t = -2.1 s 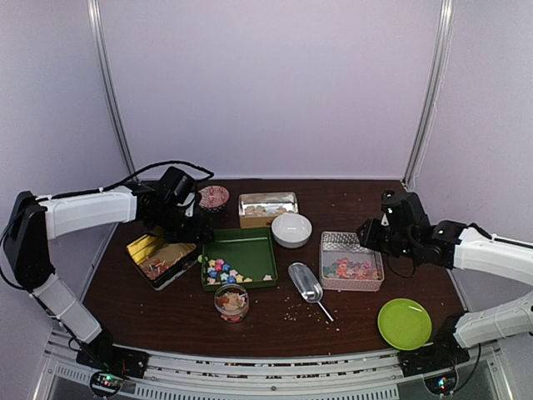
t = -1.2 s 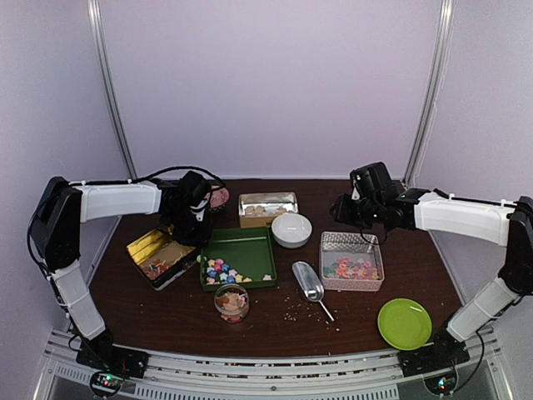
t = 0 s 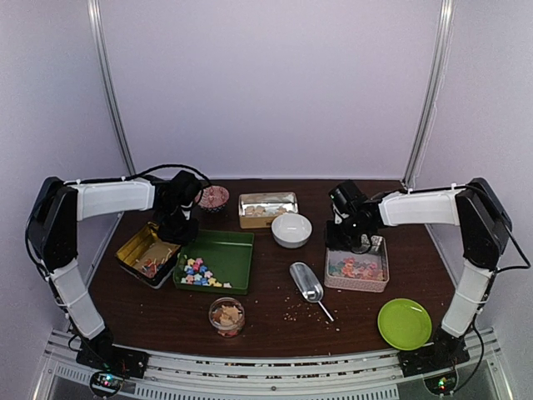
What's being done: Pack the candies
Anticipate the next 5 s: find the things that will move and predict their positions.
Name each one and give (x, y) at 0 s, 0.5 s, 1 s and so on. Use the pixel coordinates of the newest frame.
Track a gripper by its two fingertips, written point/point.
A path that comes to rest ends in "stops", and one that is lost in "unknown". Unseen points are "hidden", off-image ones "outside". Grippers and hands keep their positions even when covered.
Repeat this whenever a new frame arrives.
gold-lined black tin: (150, 255) (151, 255) (152, 255) (152, 255) (152, 255) (152, 256) (154, 256) (157, 238) stops
green tray of star candies: (214, 262) (222, 259) (232, 257) (245, 259) stops
pink square candy tin: (356, 262) (373, 256) (383, 252) stops
tan rectangular candy tin: (268, 210) (268, 210) (268, 210) (268, 210) (268, 210) (268, 210) (268, 210) (268, 210) (268, 210) (271, 206) (296, 192)
white bowl: (291, 230) (291, 230) (295, 230) (305, 229) stops
robot's left gripper: (185, 243)/(186, 243) (190, 242)/(191, 242) (211, 237)/(212, 238) (217, 235)/(228, 237) (155, 224)/(180, 223) (171, 252)/(185, 251) (184, 244)/(184, 244) (180, 225)/(180, 225) stops
robot's right gripper: (328, 244)/(332, 244) (355, 235)/(356, 235) (354, 231)/(357, 232) (349, 228)/(358, 230) (341, 219)/(351, 221) (337, 223)/(346, 226) (327, 210)/(336, 213) (303, 186)/(313, 189) (292, 201)/(302, 203) (300, 208)/(301, 208) (324, 196)/(324, 196)

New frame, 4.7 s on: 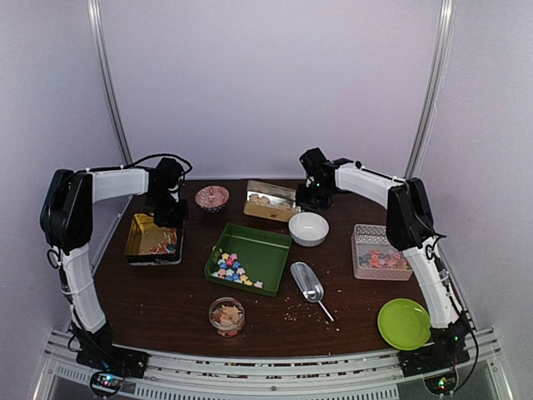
clear candy jar: (227, 317) (227, 317) (227, 317) (227, 317) (227, 317) (227, 317) (227, 317) (227, 317) (240, 319) (254, 318) (257, 318)
tan rectangular candy tin: (273, 202) (307, 187) (323, 191) (322, 199) (322, 204) stops
robot's left gripper: (181, 227)/(182, 227) (181, 227)/(181, 227) (181, 228)/(182, 228) (182, 229)/(185, 229) (169, 228)/(191, 225) (181, 248)/(203, 252) (189, 281)/(209, 287) (201, 302)/(211, 307) (221, 308)/(225, 310) (229, 294)/(244, 301) (202, 278)/(221, 285)
robot's right gripper: (305, 207)/(305, 207) (336, 190)/(337, 190) (353, 194)/(353, 194) (350, 201)/(352, 202) (347, 202)/(359, 206) (341, 196)/(354, 199) (318, 279)/(330, 275) (309, 291)/(321, 287) (307, 294)/(319, 290) (311, 299)/(322, 294) (325, 308)/(329, 306)

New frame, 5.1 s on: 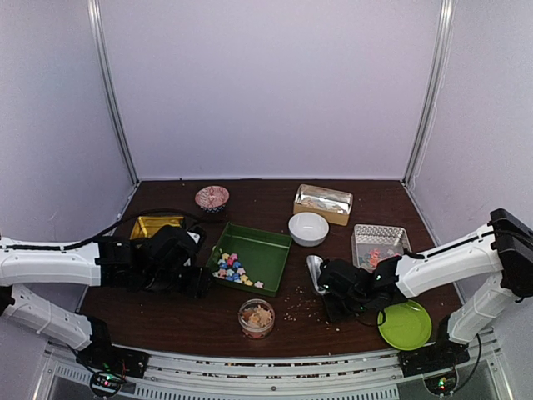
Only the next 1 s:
metal scoop: (321, 282) (338, 273) (326, 275)
robot's left gripper: (194, 275)/(214, 281) (172, 272)/(192, 276) (170, 250)/(192, 249)
robot's right gripper: (328, 306)/(330, 305) (335, 297)/(344, 295) (333, 256)/(359, 255)

